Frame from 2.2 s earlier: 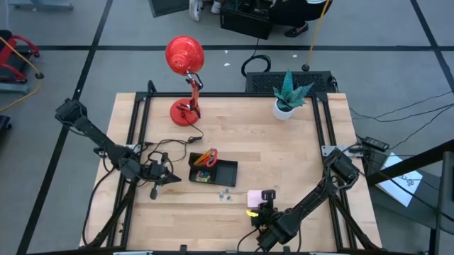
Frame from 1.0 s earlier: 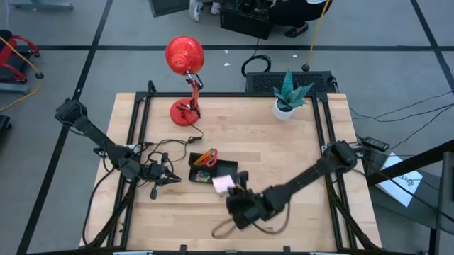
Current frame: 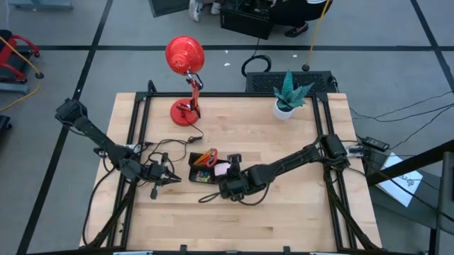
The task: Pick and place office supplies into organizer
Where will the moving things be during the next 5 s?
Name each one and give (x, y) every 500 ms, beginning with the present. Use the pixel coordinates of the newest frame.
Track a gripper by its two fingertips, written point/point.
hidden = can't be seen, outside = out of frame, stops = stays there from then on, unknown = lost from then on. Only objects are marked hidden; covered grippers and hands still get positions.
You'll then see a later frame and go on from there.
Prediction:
robot's left gripper: (181, 180)/(181, 182) (181, 180)/(181, 182) (181, 181)/(181, 183) (181, 181)/(181, 183) (181, 181)/(181, 183) (181, 181)/(181, 183) (181, 181)/(181, 183) (181, 181)/(181, 183) (181, 181)/(181, 183) (179, 183)/(178, 185) (170, 177)/(169, 179)
robot's right gripper: (227, 174)/(227, 174) (226, 176)/(226, 176) (227, 179)/(227, 178) (227, 184)/(227, 176) (220, 195)/(220, 188) (227, 194)/(227, 194) (233, 186)/(233, 186) (230, 187)/(230, 187) (231, 201)/(234, 193) (229, 199)/(233, 192) (228, 196)/(232, 189)

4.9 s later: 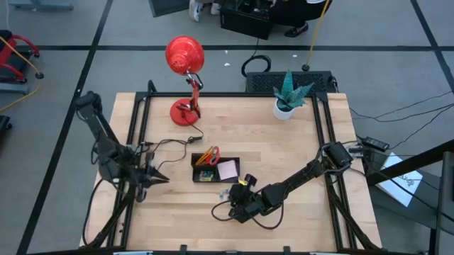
robot's left gripper: (169, 181)/(169, 183) (175, 165)/(175, 167) stops
robot's right gripper: (229, 196)/(232, 189) (226, 200)/(229, 193) (231, 203)/(234, 195) (227, 200)/(230, 193) (229, 201)/(233, 195) (235, 205)/(238, 197) (236, 201)/(238, 197) (234, 199)/(235, 197) (228, 198)/(229, 196) (209, 186)/(209, 183) (206, 176)/(207, 174)

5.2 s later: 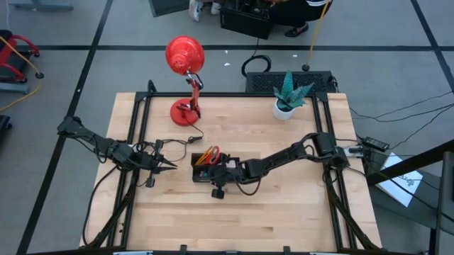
robot's left gripper: (177, 167)/(177, 169) (177, 167)/(177, 169) (177, 167)/(177, 169) (177, 167)/(177, 169) (177, 167)/(177, 169) (175, 174)/(175, 176) (184, 190)/(183, 191) (213, 192)/(213, 194) (227, 191)/(225, 200) (227, 190)/(226, 197) (228, 186)/(227, 193)
robot's right gripper: (207, 177)/(208, 174) (208, 177)/(209, 175) (209, 178)/(209, 176) (209, 179)/(209, 175) (204, 182)/(205, 177) (225, 177)/(225, 176) (246, 164)/(246, 163) (247, 161)/(247, 160) (247, 163)/(247, 163) (248, 162)/(248, 162) (266, 161)/(266, 161)

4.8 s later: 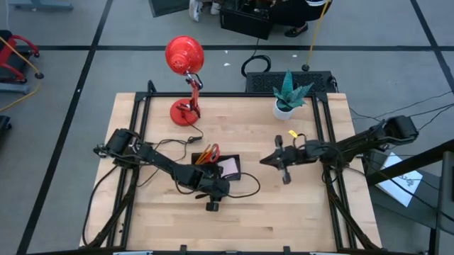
robot's left gripper: (228, 187)/(227, 195) (227, 185)/(226, 192) (228, 185)/(227, 192) (229, 186)/(228, 193) (224, 186)/(224, 193) (223, 188)/(223, 191) (225, 193)/(225, 194) (210, 173)/(210, 174) (205, 171)/(205, 173) (205, 169)/(205, 176) (207, 168)/(207, 175)

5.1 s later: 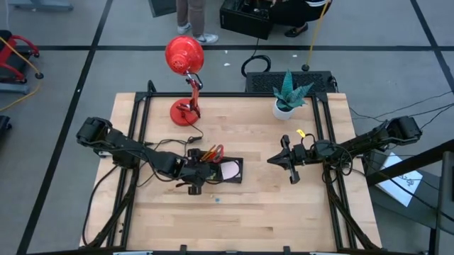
robot's right gripper: (267, 161)/(267, 161) (267, 161)/(267, 161) (267, 161)/(267, 161) (267, 161)/(267, 161) (267, 161)/(267, 161) (267, 161)/(267, 161) (267, 161)/(267, 161) (264, 172)/(264, 172) (228, 191)/(228, 190) (219, 184)/(219, 184) (220, 186)/(220, 186)

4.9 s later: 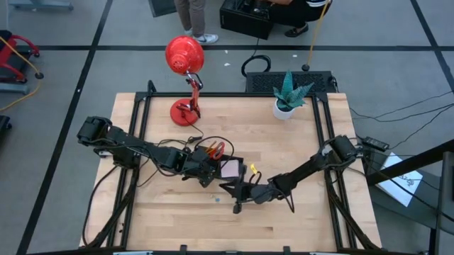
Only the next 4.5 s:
robot's left gripper: (203, 161)/(210, 170) (205, 160)/(213, 168) (206, 160)/(214, 168) (208, 161)/(216, 169) (208, 160)/(216, 169) (208, 162)/(215, 170) (210, 163)/(217, 173) (206, 165)/(209, 179) (186, 168)/(188, 173) (183, 157)/(183, 158)
robot's right gripper: (220, 185)/(220, 184) (213, 191)/(213, 190) (211, 181)/(211, 181) (211, 177)/(211, 177) (211, 175)/(211, 175) (211, 173)/(212, 173) (210, 177)/(211, 177) (207, 191)/(207, 191) (233, 170)/(233, 170) (231, 192)/(231, 192)

